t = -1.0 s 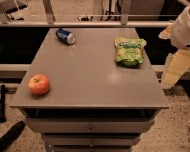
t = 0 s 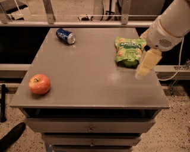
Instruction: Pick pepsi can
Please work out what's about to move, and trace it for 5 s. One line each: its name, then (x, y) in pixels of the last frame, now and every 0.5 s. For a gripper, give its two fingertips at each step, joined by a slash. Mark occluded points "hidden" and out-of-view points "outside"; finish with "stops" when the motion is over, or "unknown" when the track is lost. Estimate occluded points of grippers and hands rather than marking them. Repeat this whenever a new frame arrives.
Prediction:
robot gripper: (138, 77)/(141, 37) (116, 64)/(123, 31) (107, 57)/(116, 27) (101, 53)/(112, 27) (94, 47)/(106, 26) (86, 42)/(99, 25) (75, 40)/(90, 25) (64, 42)/(79, 28) (55, 46)/(70, 31) (56, 45)/(68, 32) (59, 43)/(67, 33)

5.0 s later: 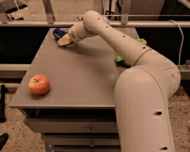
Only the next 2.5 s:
blue pepsi can: (62, 36) (71, 33) (78, 31) (83, 30) (88, 30) (84, 32)
robot gripper: (59, 43)/(67, 33) (68, 41)/(76, 30) (75, 39)/(83, 28) (81, 38)/(88, 27) (86, 38)/(93, 27) (85, 41)/(92, 29)

